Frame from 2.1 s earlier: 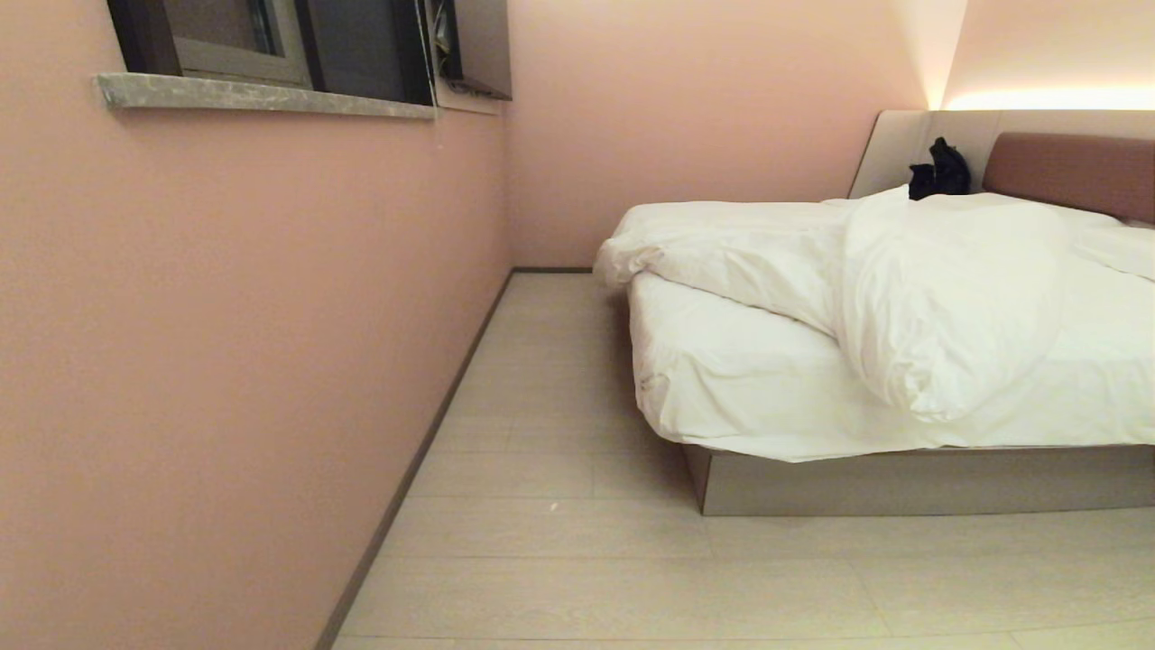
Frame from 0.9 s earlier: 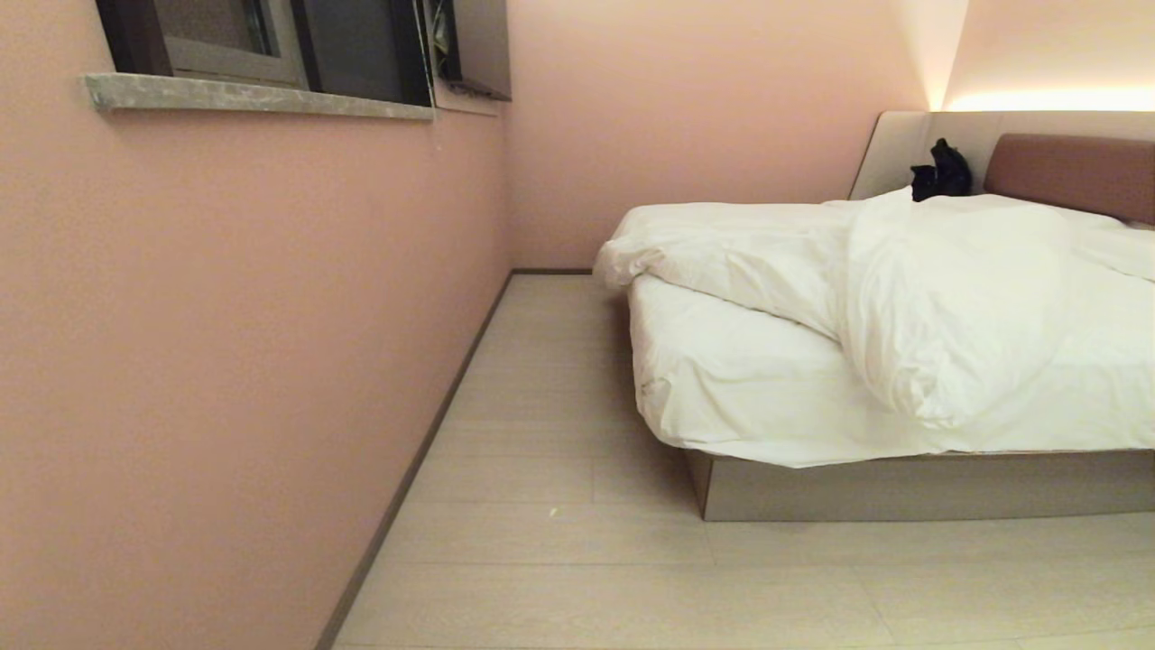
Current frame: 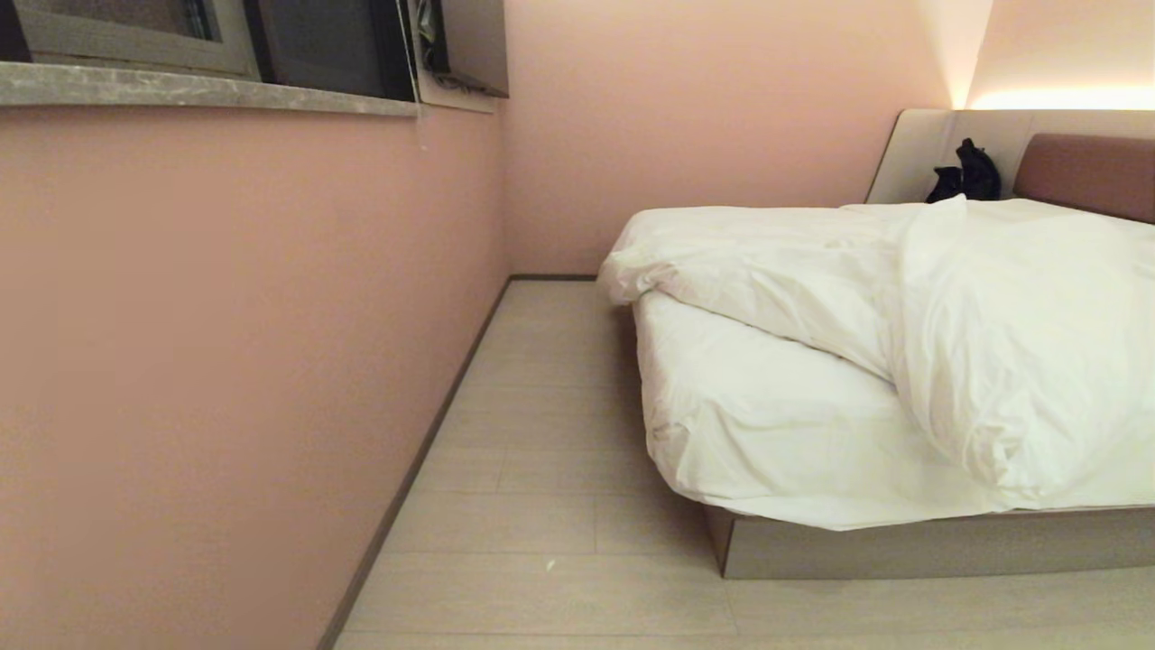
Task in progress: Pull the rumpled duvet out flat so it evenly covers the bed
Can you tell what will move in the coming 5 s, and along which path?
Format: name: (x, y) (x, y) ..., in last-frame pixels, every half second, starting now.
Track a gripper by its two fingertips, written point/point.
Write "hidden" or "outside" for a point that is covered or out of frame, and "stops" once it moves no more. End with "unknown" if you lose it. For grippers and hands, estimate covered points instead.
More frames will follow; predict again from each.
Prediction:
white duvet: (926, 309) (941, 326) (953, 339) (956, 341) (956, 341) (943, 347) (923, 359) (891, 367) (850, 373) (808, 379) (750, 383)

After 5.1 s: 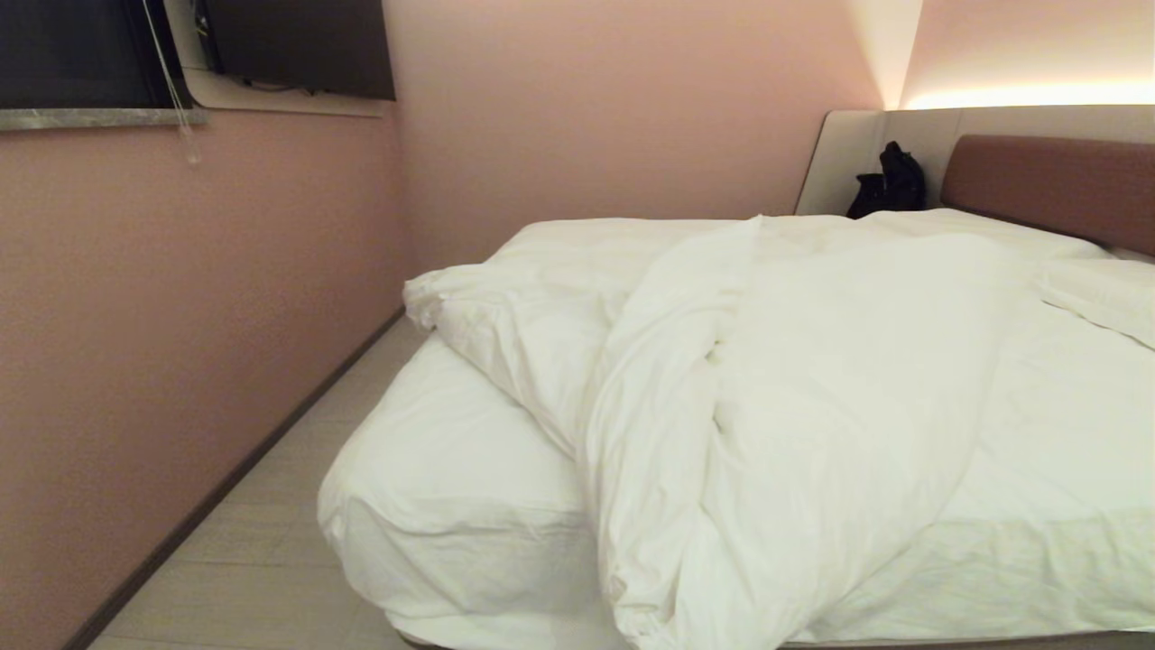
white duvet: (734, 385) (674, 385) (632, 383) (636, 391) (647, 400) (657, 408) stops
robot's left gripper: outside outside outside outside outside outside outside outside outside (47, 349)/(49, 348) (222, 175)/(223, 173)

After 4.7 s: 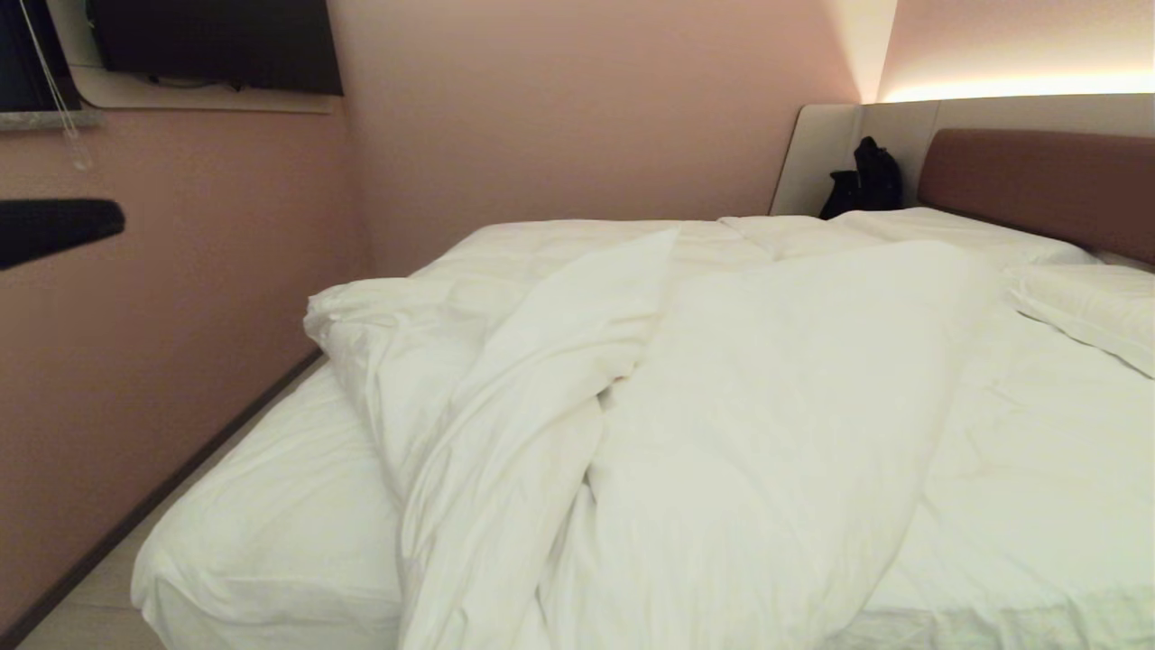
robot's left gripper: (131, 222)/(133, 220) (302, 196)/(303, 195) (433, 251)/(435, 250) (471, 294)/(473, 294) (499, 289)/(509, 290) (540, 284)/(581, 295) (563, 305)/(614, 328) (586, 321)/(642, 355) (583, 311)/(643, 349) (565, 309)/(625, 347) (558, 320)/(617, 356)

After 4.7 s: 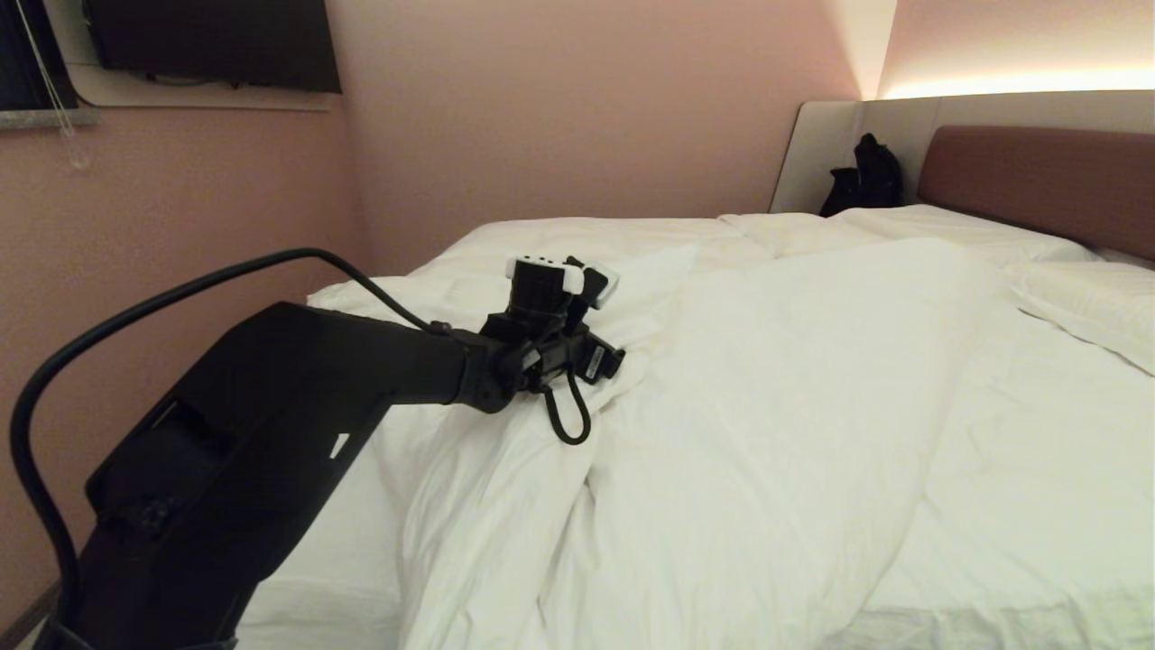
white duvet: (657, 408) (657, 408) (657, 408) (655, 409) (649, 410) (633, 413) (611, 419) (581, 427) (553, 437) (535, 440) (525, 450)
robot's left gripper: (559, 311)/(618, 348) (560, 323)/(614, 356) (582, 332)/(592, 338) (577, 329)/(579, 331) (519, 309)/(522, 311) (413, 309)/(417, 310) (335, 341)/(339, 342) (224, 417)/(230, 417) (126, 497)/(132, 497) (72, 594)/(80, 593) outside

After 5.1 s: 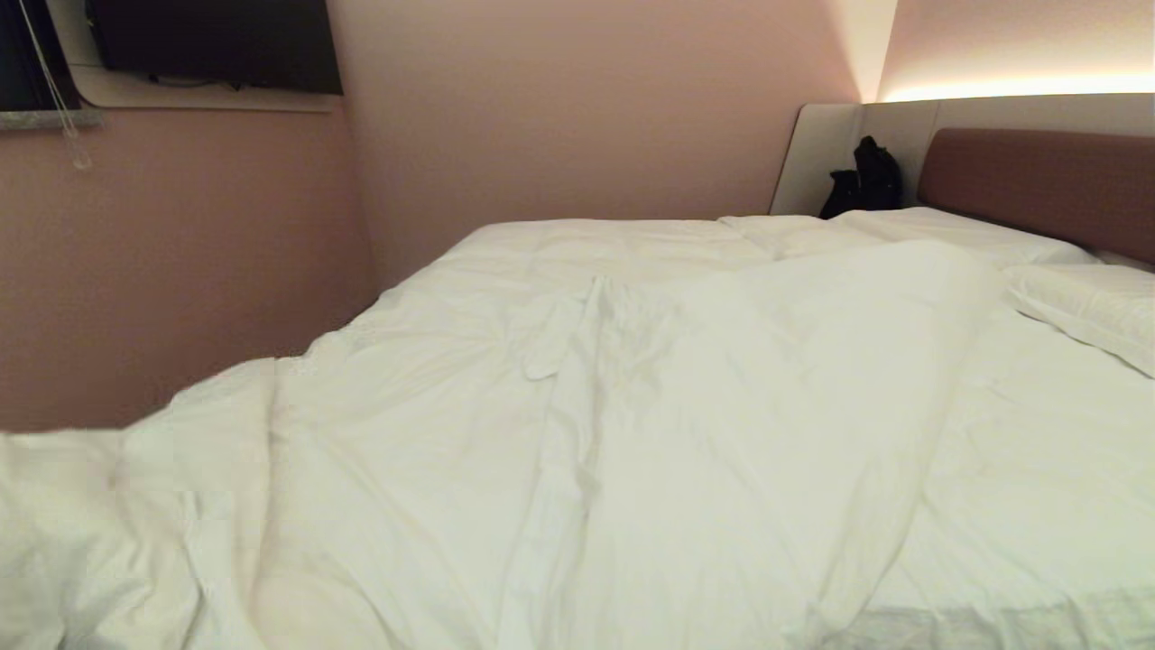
white duvet: (529, 455) (548, 457) (553, 457) stops
robot's left gripper: outside outside outside outside outside outside outside (89, 406)/(92, 404) (129, 426)/(132, 424) (94, 456)/(97, 454) (55, 477)/(58, 476)

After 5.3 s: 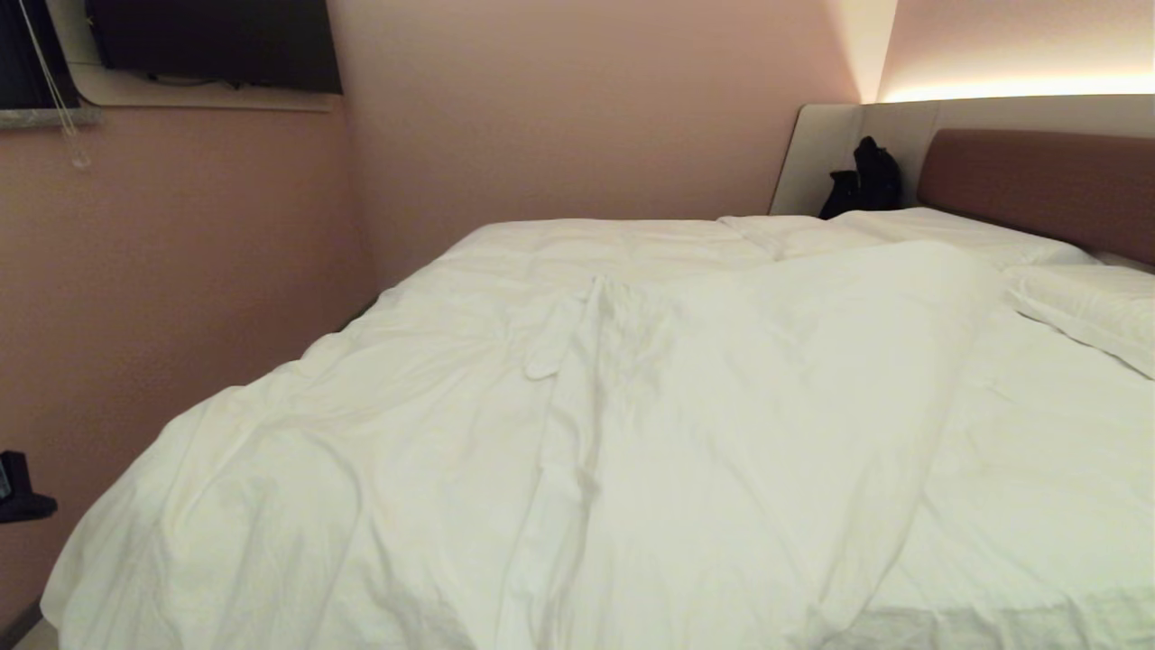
robot's left gripper: (58, 513)/(60, 512) (82, 542)/(84, 541) (83, 556)/(117, 535) (94, 562)/(144, 529) (119, 559)/(174, 524) (133, 559)/(192, 526) (139, 561)/(199, 529) (155, 554)/(183, 540) (167, 549)/(169, 548) (131, 561)/(133, 560) (74, 583)/(77, 581)

